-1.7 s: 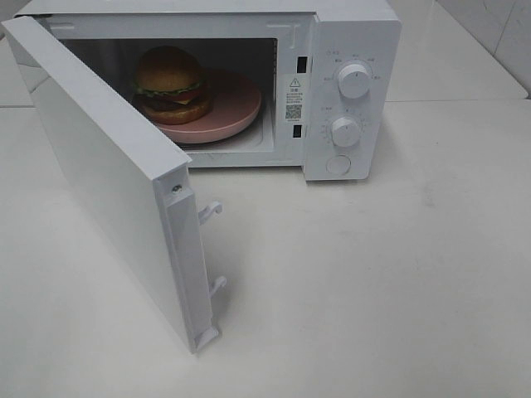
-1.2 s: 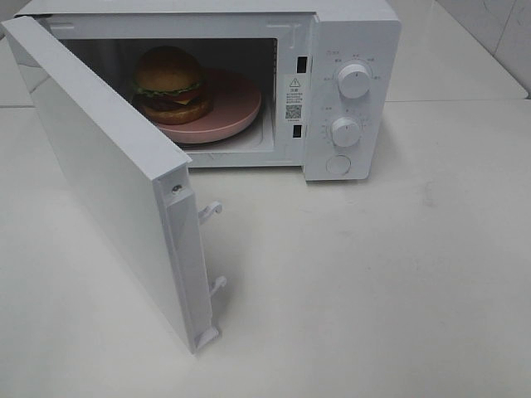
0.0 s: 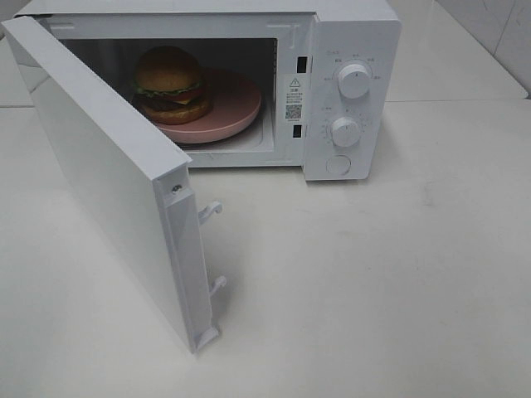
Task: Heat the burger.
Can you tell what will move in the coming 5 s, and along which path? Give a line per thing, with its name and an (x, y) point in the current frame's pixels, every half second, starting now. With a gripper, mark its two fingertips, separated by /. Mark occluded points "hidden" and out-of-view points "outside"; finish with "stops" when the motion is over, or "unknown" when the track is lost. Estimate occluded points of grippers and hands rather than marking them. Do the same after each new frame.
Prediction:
white microwave door: (114, 172) (114, 172) (114, 172) (114, 172) (114, 172) (116, 172) (131, 161) (165, 125) (169, 109) (171, 103) (171, 101)
left gripper: outside outside outside outside outside outside (80, 128)/(85, 134) (146, 105)/(152, 109) (199, 90)/(206, 93) (232, 87)/(239, 89) (253, 86)/(260, 89)

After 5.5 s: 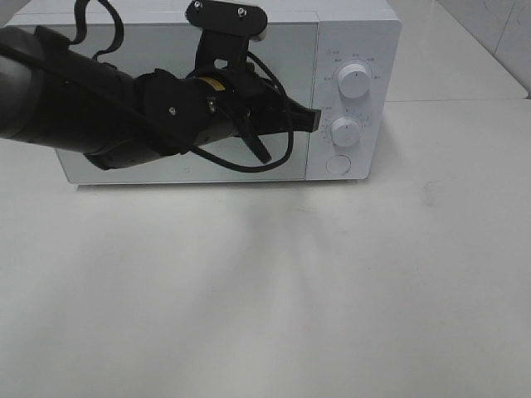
left gripper: (264, 87)/(272, 90) (282, 171)/(295, 177) (199, 177)/(212, 182) outside outside outside outside outside outside outside outside

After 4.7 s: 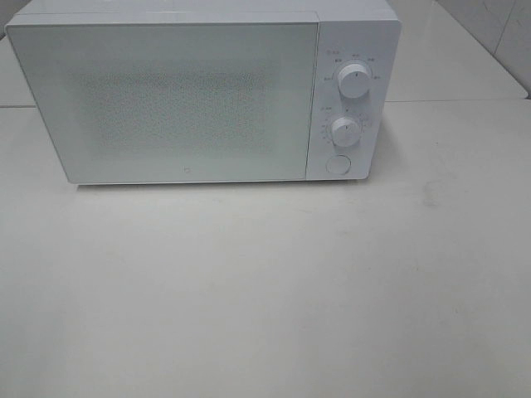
right gripper: outside outside outside outside (500, 133)/(529, 129) (446, 156)/(494, 157) (385, 176)/(450, 180) (349, 158)/(411, 161) (324, 136)/(382, 138) (319, 122)/(373, 125) (316, 126)/(369, 128)

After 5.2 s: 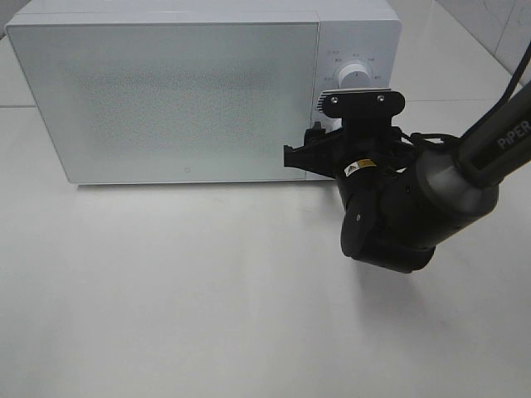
right gripper: (317, 129)/(368, 130) (330, 129)/(359, 131) (333, 124)/(358, 138) (342, 118)/(348, 145) (349, 118)/(341, 145) (345, 113)/(343, 149) (340, 108)/(345, 153) (336, 112)/(347, 159) (332, 154)/(354, 172) (343, 192)/(372, 187) (414, 214)/(438, 207)

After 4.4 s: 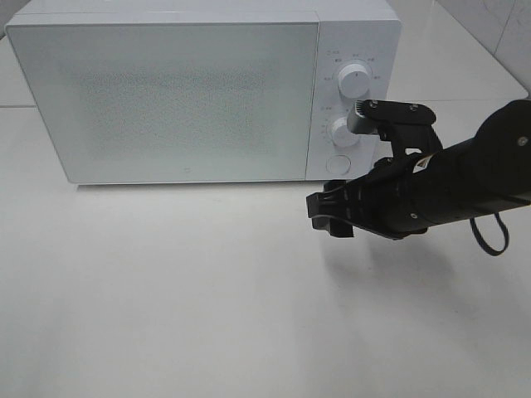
right gripper: (329, 187)/(359, 182) (400, 209)/(425, 203) (472, 231)/(491, 224) (514, 245)/(529, 236) outside outside outside outside outside (481, 96)/(485, 86) (463, 123)/(468, 115)

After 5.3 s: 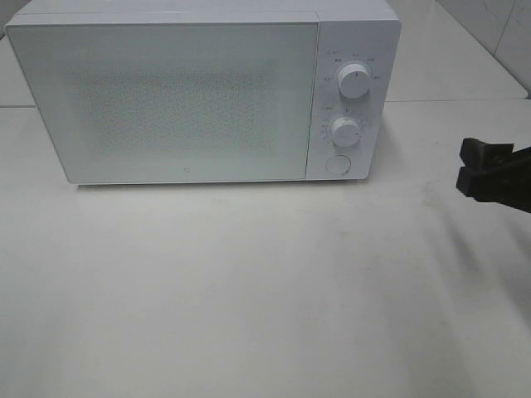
right gripper: (462, 151)/(469, 143) (404, 182)/(411, 177) (368, 178)/(376, 175) (354, 178)/(360, 179) (350, 185)/(354, 190) (346, 188)/(347, 196) (340, 176)/(341, 183) (334, 172)/(335, 179) (331, 166)/(332, 173) (335, 162)/(335, 169) (334, 162)/(334, 169)

